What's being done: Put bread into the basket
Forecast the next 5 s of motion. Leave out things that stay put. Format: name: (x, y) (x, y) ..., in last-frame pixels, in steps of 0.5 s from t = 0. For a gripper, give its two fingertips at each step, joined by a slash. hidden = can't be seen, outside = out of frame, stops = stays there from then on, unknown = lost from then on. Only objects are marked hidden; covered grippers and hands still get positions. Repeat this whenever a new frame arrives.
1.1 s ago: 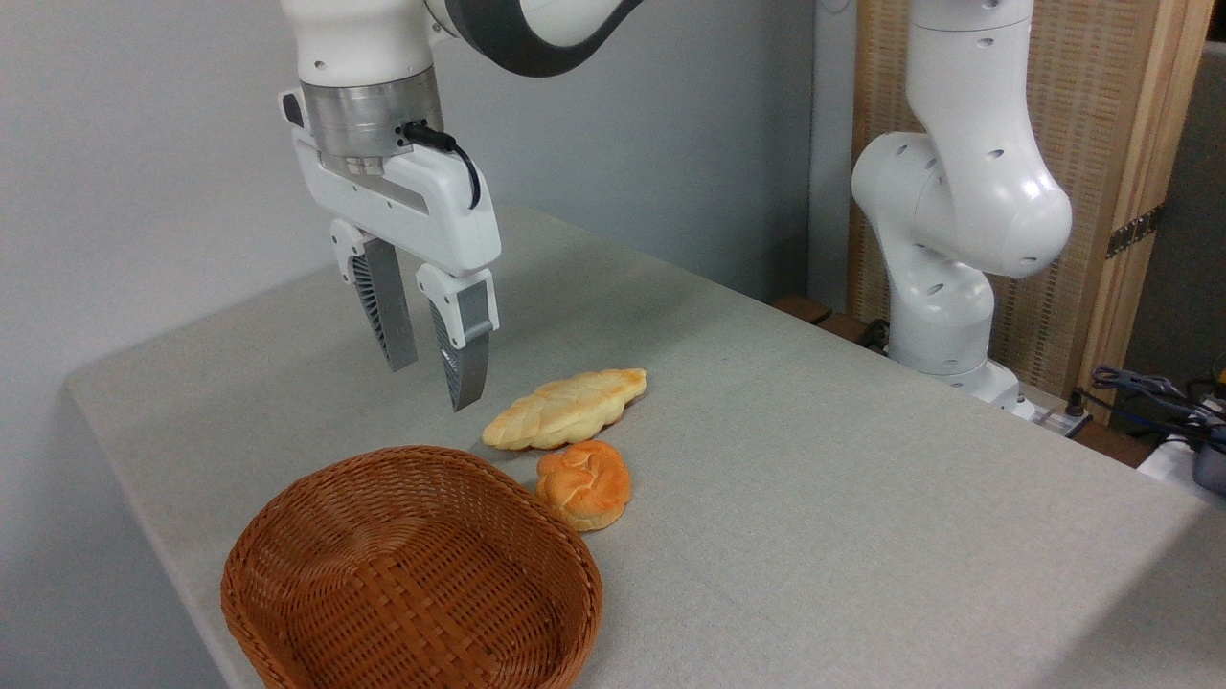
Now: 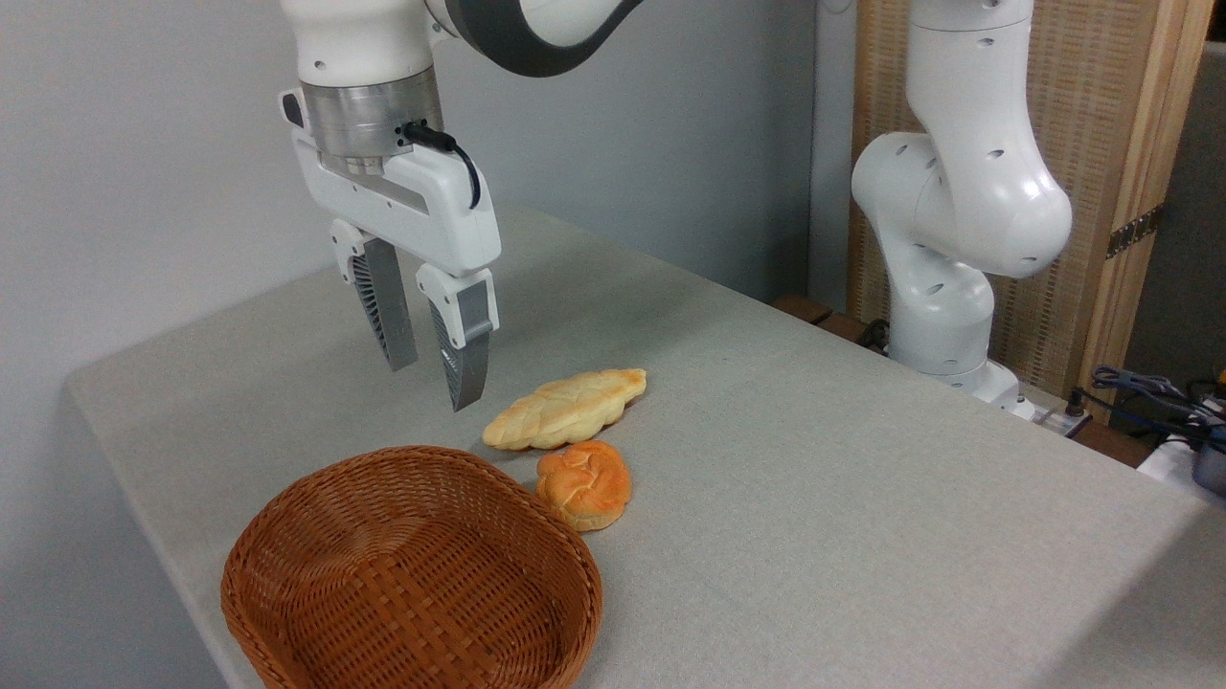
robot gripper: (402, 366)/(466, 406) (402, 366)/(466, 406) (402, 366)/(466, 406) (402, 366)/(466, 406) (402, 366)/(466, 406) (402, 366)/(466, 406) (402, 366)/(466, 406) (402, 366)/(466, 406) (404, 366)/(467, 406) (457, 382)/(515, 420) (531, 431)/(587, 470)

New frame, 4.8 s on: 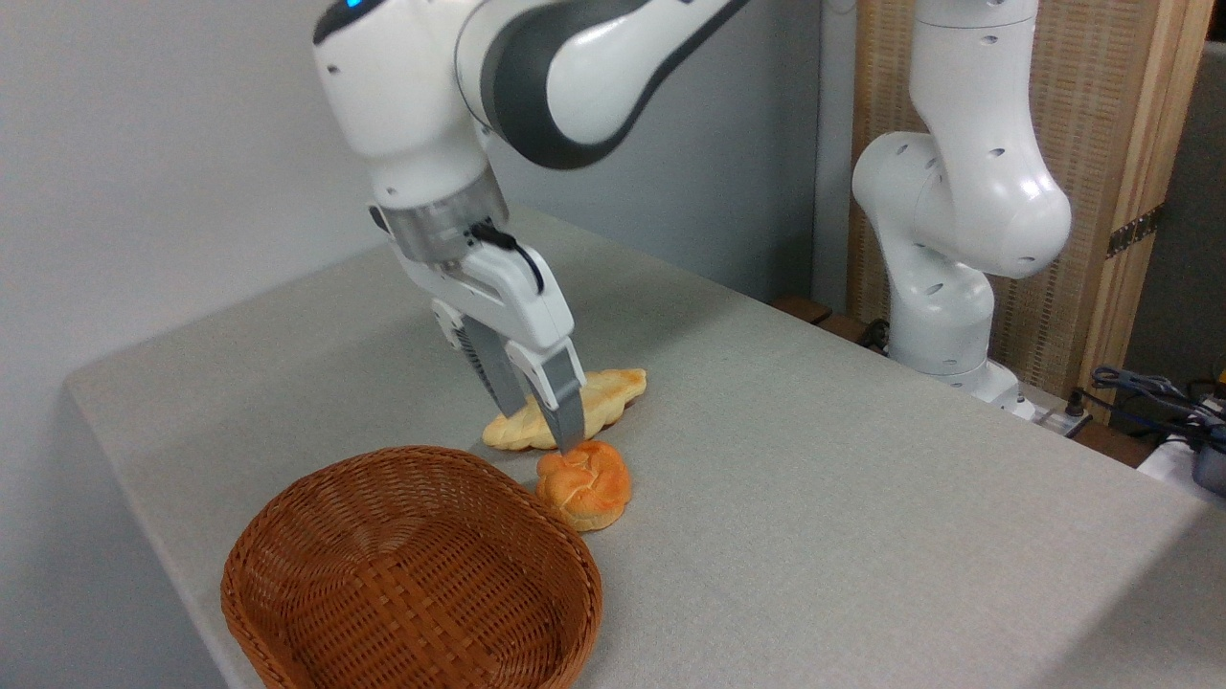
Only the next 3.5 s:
round orange bun: (582, 484) (584, 486) (585, 485) (586, 484) (579, 470) (508, 424) (443, 454) (408, 484)
robot gripper: (515, 411)/(573, 450) (554, 461)/(607, 500) (561, 466)/(607, 500) (569, 470)/(607, 500) (563, 456)/(597, 480) (495, 409)/(528, 430) (433, 440)/(466, 463) (398, 471)/(431, 496)

